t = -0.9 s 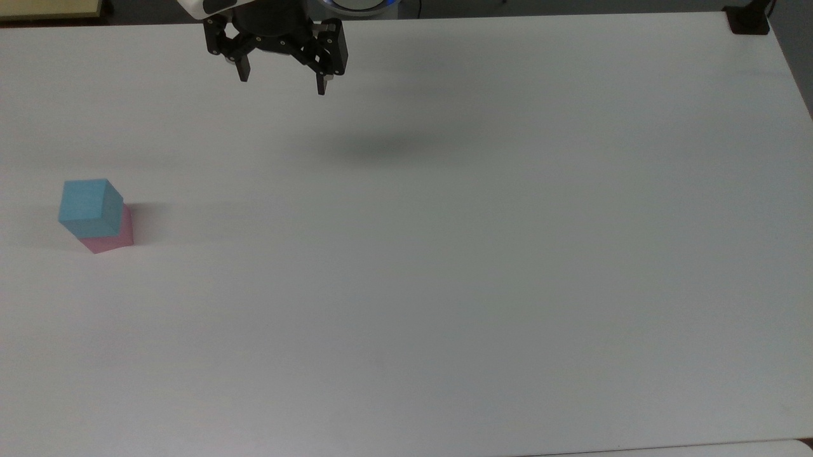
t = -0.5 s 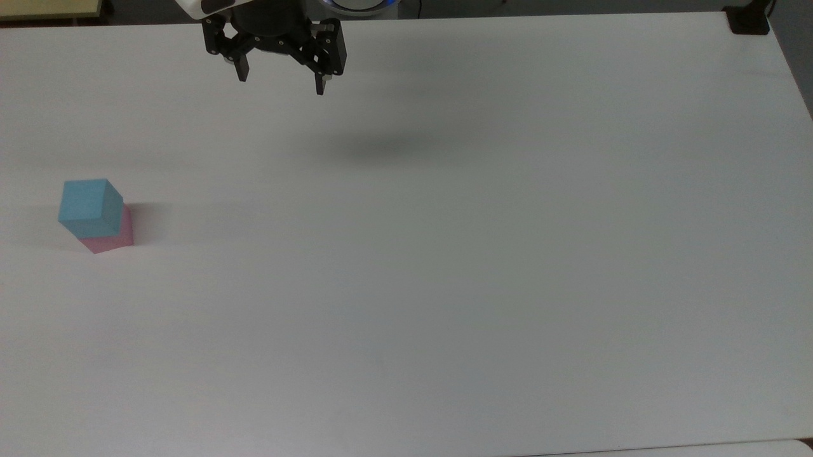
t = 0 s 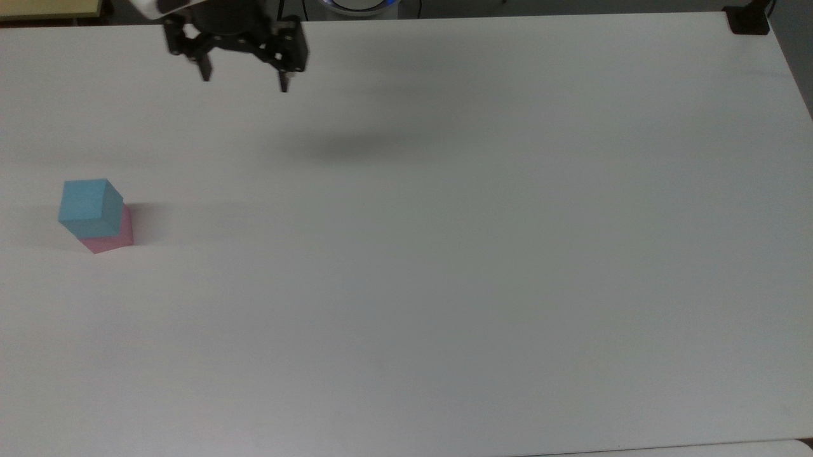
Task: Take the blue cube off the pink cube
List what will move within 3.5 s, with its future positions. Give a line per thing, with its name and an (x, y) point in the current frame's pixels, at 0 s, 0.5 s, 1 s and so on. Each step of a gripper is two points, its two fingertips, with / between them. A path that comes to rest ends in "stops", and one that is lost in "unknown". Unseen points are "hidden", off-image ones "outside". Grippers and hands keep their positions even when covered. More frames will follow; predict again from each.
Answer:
blue cube: (91, 208) (91, 208) (91, 208) (86, 210) (116, 224) (209, 246) (284, 260) (282, 260)
gripper: (206, 77)/(277, 87) (84, 134)/(154, 138) (49, 170)/(116, 172) (56, 193)/(116, 197) (73, 207)/(113, 210) (220, 245)/(255, 244) (242, 244)/(302, 243) (243, 140)/(312, 141)

